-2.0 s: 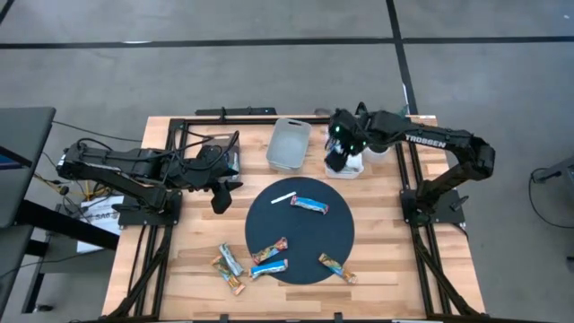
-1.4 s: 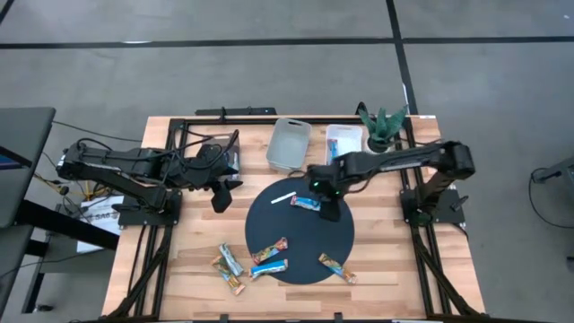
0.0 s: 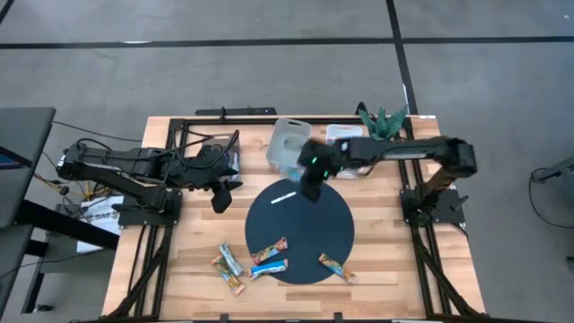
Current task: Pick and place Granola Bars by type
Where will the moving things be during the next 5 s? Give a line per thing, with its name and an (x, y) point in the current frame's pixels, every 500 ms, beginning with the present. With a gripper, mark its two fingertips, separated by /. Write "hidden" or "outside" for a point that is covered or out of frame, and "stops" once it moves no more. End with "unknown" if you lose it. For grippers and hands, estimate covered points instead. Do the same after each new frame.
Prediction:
blue granola bar: (300, 178) (335, 120) (341, 127) (345, 151) stops
red and brown granola bar: (270, 250) (270, 250) (270, 250) (270, 250) (270, 250) (270, 250) (270, 250) (270, 250) (268, 248) (266, 242) (264, 236)
robot's right gripper: (303, 179)/(303, 179) (341, 131)/(341, 131) (350, 138)/(351, 137) (328, 148)/(335, 141) (305, 205)/(304, 194) (295, 239)/(293, 229) (290, 246)/(286, 236) (285, 248)/(282, 239) (280, 245)/(279, 243) (269, 231)/(269, 231) (277, 177)/(277, 177)

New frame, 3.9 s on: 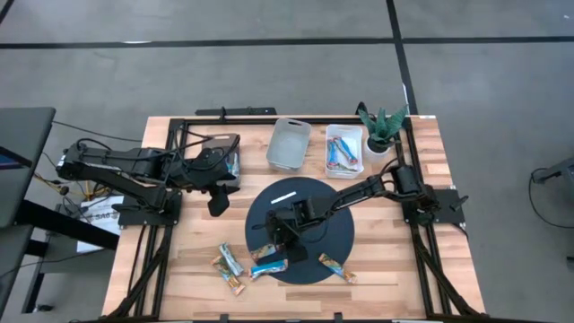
red and brown granola bar: (268, 249) (266, 243) (265, 237) (264, 233) (264, 233) (264, 233) (264, 233) (266, 231) (285, 214) (304, 168) (312, 134)
robot's left gripper: (236, 179)/(240, 189) (236, 179)/(240, 189) (236, 179)/(239, 189) (236, 179)/(239, 189) (248, 202)/(252, 211) (263, 225)/(267, 233) (263, 227)/(268, 235) (267, 231)/(269, 235) (286, 218)/(287, 219) (311, 164)/(311, 164) (316, 137)/(316, 137)
robot's right gripper: (280, 247)/(278, 242) (273, 237)/(273, 237) (275, 184)/(275, 184) (282, 164)/(282, 164) (296, 172)/(296, 172) (322, 163)/(322, 163) (328, 163)/(328, 163) (327, 163)/(327, 163) (327, 163)/(327, 163) (345, 146)/(345, 146) (338, 123)/(342, 115)

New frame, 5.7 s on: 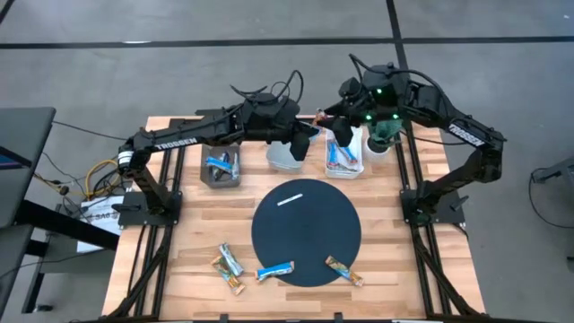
red and brown granola bar: (315, 125) (315, 125) (327, 124) (339, 124) (351, 124) (348, 147) stops
robot's left gripper: (317, 130)/(317, 130) (318, 130)/(318, 131) (313, 129)/(318, 138) (281, 105)/(290, 117) (273, 104)/(282, 116) (274, 110)/(282, 122) (260, 136)/(265, 150) (242, 176)/(245, 189) (237, 190)/(239, 203) stops
robot's right gripper: (317, 123)/(322, 114) (317, 120)/(318, 118) (322, 116)/(323, 115) (352, 102)/(353, 101) (355, 103)/(360, 99) (347, 113)/(357, 103) (345, 184)/(348, 172) (355, 243)/(357, 229) (344, 268)/(345, 254) (342, 274)/(345, 262) (341, 267)/(342, 266)

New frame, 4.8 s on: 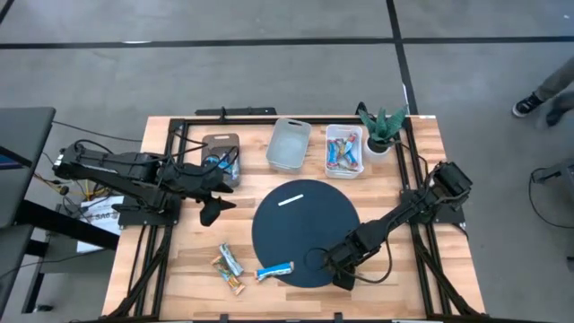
orange granola bar: hidden (332, 256) (302, 187) (289, 157) (286, 153) stops
robot's left gripper: (234, 193)/(236, 206) (234, 193)/(236, 206) (236, 188)/(239, 201) (237, 183)/(241, 195) (237, 183)/(241, 195) (248, 221)/(247, 236) (266, 248)/(265, 262) (262, 266)/(261, 280) (266, 264)/(265, 279) (269, 271)/(269, 282) (270, 275)/(270, 276)
robot's right gripper: (342, 271)/(344, 264) (332, 259)/(333, 259) (297, 180)/(297, 180) (285, 138)/(286, 137) (281, 136)/(288, 129) (296, 169)/(300, 157) (307, 165)/(311, 153) (319, 154)/(322, 141) (326, 179)/(323, 166) stops

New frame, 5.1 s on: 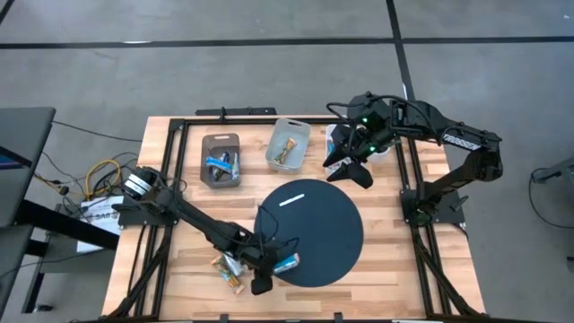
blue granola bar: (282, 266) (280, 190) (278, 135) (283, 142) (287, 148) stops
robot's left gripper: (273, 272)/(273, 273) (277, 202)/(277, 202) (278, 149)/(279, 150) (278, 133)/(285, 137) (258, 175)/(261, 183) (216, 226)/(214, 237) (225, 245)/(221, 255) (230, 255)/(225, 265) (229, 252)/(226, 260) (237, 243)/(237, 243) (269, 152)/(269, 152)
robot's right gripper: (328, 180)/(324, 167) (331, 182)/(327, 169) (326, 176)/(322, 162) (322, 163)/(319, 150) stops

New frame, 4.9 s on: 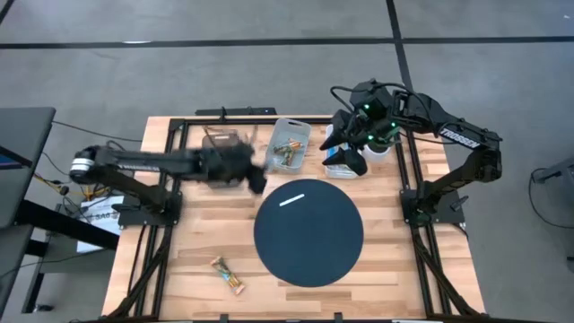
silver and blue granola bar: hidden (279, 127) (285, 147) (286, 153) stops
orange granola bar: (228, 275) (228, 275) (228, 275) (228, 275) (228, 275) (228, 275) hidden hidden hidden hidden (276, 137)
robot's left gripper: (266, 171)/(266, 171) (277, 129)/(277, 129) (284, 130)/(289, 131) (270, 150)/(272, 159) (227, 219)/(225, 229) (214, 252)/(209, 263) (225, 261)/(220, 271) (226, 270)/(221, 279) (224, 273)/(224, 275) (251, 216)/(251, 217) (278, 135)/(278, 135)

